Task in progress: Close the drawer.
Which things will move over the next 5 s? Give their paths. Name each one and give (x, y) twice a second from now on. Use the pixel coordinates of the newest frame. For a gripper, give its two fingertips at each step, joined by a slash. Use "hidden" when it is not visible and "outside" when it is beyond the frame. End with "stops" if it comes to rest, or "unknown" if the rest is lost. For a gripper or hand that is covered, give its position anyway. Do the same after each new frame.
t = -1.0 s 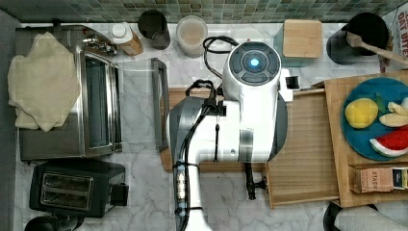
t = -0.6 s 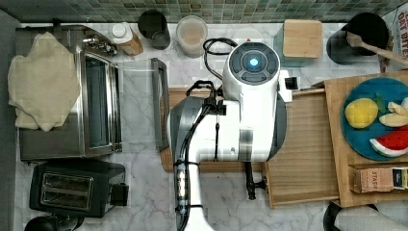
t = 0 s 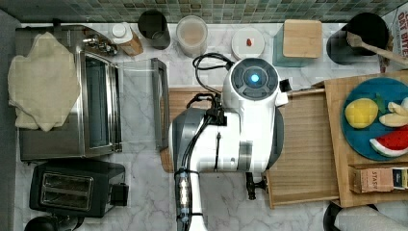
wooden drawer with black handle: (297, 148) (297, 148) (297, 148) (297, 148) (297, 148) (316, 146) (335, 144) (354, 141) (361, 140) stops
gripper: (238, 116)/(232, 113) (231, 121)/(225, 120) (224, 122)/(218, 122) (226, 136)/(221, 136) (232, 149)/(227, 149) (248, 146)/(244, 146) (263, 143)/(258, 144) (296, 139)/(291, 140) (309, 136)/(304, 137) stops

